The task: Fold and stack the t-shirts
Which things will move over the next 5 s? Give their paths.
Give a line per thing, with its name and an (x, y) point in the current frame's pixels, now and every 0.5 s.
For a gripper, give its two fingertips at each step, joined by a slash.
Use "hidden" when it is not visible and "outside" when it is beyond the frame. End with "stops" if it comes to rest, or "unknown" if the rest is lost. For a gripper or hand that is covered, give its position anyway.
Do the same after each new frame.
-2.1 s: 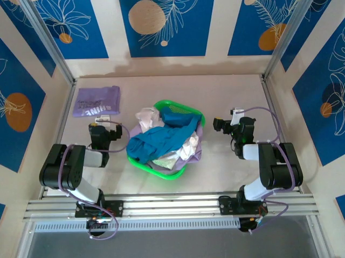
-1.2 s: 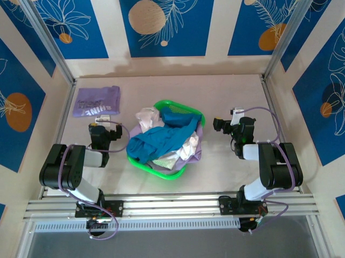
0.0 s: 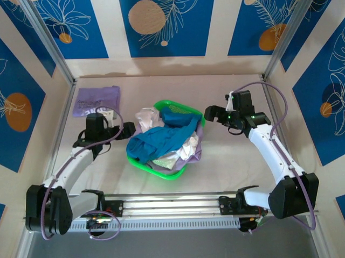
green laundry basket: (165, 140) (180, 139) (198, 139) (210, 139) (223, 133) (232, 121) (240, 111) (246, 103) (250, 98) stops
teal t-shirt: (163, 135) (179, 135) (197, 136) (206, 137) (217, 131) (227, 118) (235, 108) (240, 101) (244, 96) (243, 94) (233, 87)
white garment: (168, 139) (183, 138) (201, 138) (210, 138) (220, 133) (230, 121) (238, 111) (244, 104) (247, 99) stops
crumpled lavender garment: (169, 146) (184, 145) (203, 145) (213, 145) (223, 139) (233, 125) (241, 114) (246, 106) (250, 101) stops
robot's left gripper: (119, 129)/(134, 126) (146, 140)/(159, 138) (178, 141)/(190, 138) (159, 134)/(174, 133) (152, 137)/(169, 136) (153, 137)/(169, 136) (154, 137)/(170, 136) (155, 138)/(170, 136) (156, 138)/(172, 136) (158, 137)/(173, 135) (151, 132)/(167, 129)
robot's right gripper: (208, 114)/(225, 119) (208, 121)/(225, 129) (213, 119)/(230, 130) (203, 141)/(220, 153) (225, 123)/(239, 135) (232, 109)/(248, 121) (233, 122)/(248, 133) (240, 103)/(256, 112) (243, 97)/(254, 102) (249, 95)/(249, 95) (243, 61)/(244, 61)

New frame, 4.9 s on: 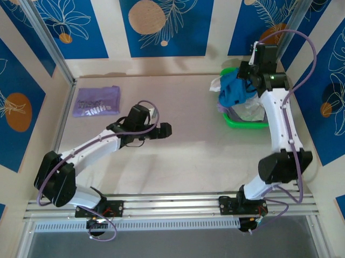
teal t-shirt: (239, 89) (208, 81) (197, 115) (197, 114) (197, 114) (198, 114) (199, 114) (190, 110) (175, 109) (180, 118) (176, 133)
robot's left gripper: (154, 132)/(170, 131) (131, 127)/(147, 122) (119, 138)/(134, 132) (120, 143)/(135, 136) (127, 141)/(141, 135) (139, 129)/(151, 125) (155, 129)/(162, 128) (160, 119)/(161, 119) (154, 64)/(154, 64) (134, 87)/(134, 87) (121, 121)/(128, 119)
robot's right gripper: (246, 68)/(246, 68) (214, 55)/(214, 55) (151, 119)/(159, 118) (166, 140)/(175, 139) (168, 152)/(177, 150) (175, 153)/(175, 153) (180, 149)/(181, 149) (191, 132)/(191, 132) (218, 70)/(218, 70) (188, 79)/(189, 79) (157, 120)/(164, 121)

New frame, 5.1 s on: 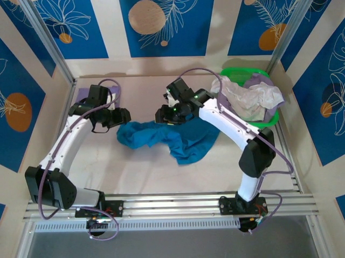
teal t-shirt: (176, 135) (173, 136) (173, 136) (173, 136) (173, 136) (173, 136) (173, 136) (173, 136) (173, 135) (170, 135) (164, 135)
robot's left gripper: (120, 121)/(129, 119) (130, 137)/(139, 134) (141, 154)/(148, 153) (144, 156)/(150, 156) (147, 158)/(152, 157) (150, 158)/(154, 158) (151, 159)/(156, 159) (150, 160)/(155, 160) (151, 160)/(153, 160) (141, 131)/(141, 131) (85, 117)/(85, 116)
robot's right gripper: (158, 121)/(166, 122) (181, 126)/(190, 129) (190, 131)/(199, 134) (191, 132)/(199, 135) (191, 131)/(199, 134) (192, 133)/(201, 137) (193, 133)/(202, 137) (194, 133)/(202, 137) (195, 140)/(204, 143) (195, 152)/(204, 155) (191, 153)/(199, 155)

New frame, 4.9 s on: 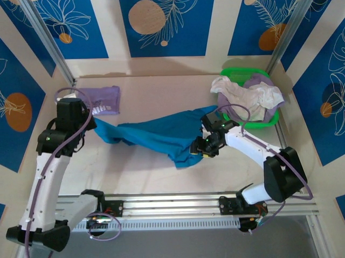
teal t-shirt: (164, 134) (163, 138) (163, 138) (154, 128) (159, 130) (164, 142) (164, 144) (163, 144) (157, 134) (150, 123) (148, 120)
robot's left gripper: (85, 117)/(85, 116) (95, 118)/(95, 118) (98, 120)/(98, 120) (87, 102)/(87, 102) (84, 91)/(85, 91) (103, 113)/(103, 113) (104, 114)/(104, 114) (102, 114)/(103, 114) (86, 83)/(86, 83) (66, 59)/(66, 59) (78, 64)/(78, 64)
robot's right gripper: (193, 153)/(202, 155) (178, 163)/(187, 162) (174, 168)/(181, 166) (194, 143)/(195, 143) (204, 133)/(204, 133) (198, 125)/(206, 126) (191, 138)/(198, 140) (192, 136)/(193, 136) (211, 109)/(212, 109) (231, 108)/(231, 109) (236, 102)/(236, 102)

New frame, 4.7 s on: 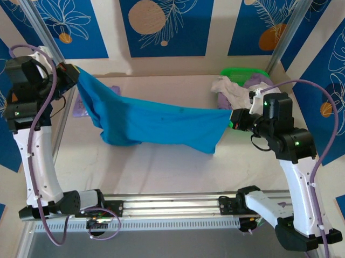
teal t-shirt: (147, 118) (148, 121) (150, 124) (151, 126) (150, 122) (149, 119) (150, 123) (154, 131) (155, 127) stops
robot's left gripper: (75, 68)/(75, 68) (72, 57)/(72, 57) (43, 51)/(43, 51) (33, 51)/(34, 51) (48, 43)/(48, 43) (17, 49)/(17, 49) (51, 39)/(51, 39) (103, 69)/(105, 67) (100, 76)/(108, 71) (107, 124)/(115, 118) (119, 148)/(128, 143)
robot's right gripper: (233, 114)/(233, 114) (245, 93)/(245, 93) (268, 87)/(269, 87) (275, 89)/(275, 89) (255, 83)/(256, 83) (267, 92)/(267, 92) (247, 82)/(248, 82) (217, 83)/(223, 84) (217, 87)/(230, 89) (214, 135)/(227, 140) (216, 147)/(226, 152)

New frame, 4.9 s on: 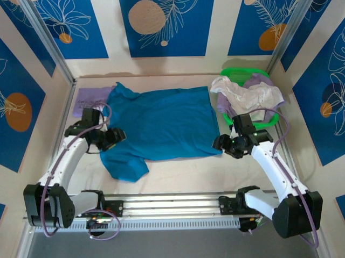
robot's left gripper: (115, 144)/(124, 138) (122, 157)/(131, 151) (122, 160)/(131, 154) (122, 161)/(131, 156) (122, 162)/(131, 156) (121, 164)/(130, 159) (120, 165)/(130, 160) (112, 161)/(122, 155) (102, 162)/(111, 156) (102, 165)/(109, 160) (99, 162)/(104, 158)
robot's right gripper: (216, 147)/(227, 152) (217, 149)/(224, 152) (218, 147)/(222, 148) (217, 147)/(221, 148) (216, 149)/(220, 149) (223, 148)/(223, 148) (225, 151)/(227, 151) (223, 145)/(228, 146) (212, 149)/(217, 151) (212, 147)/(217, 149) (214, 146)/(219, 148)

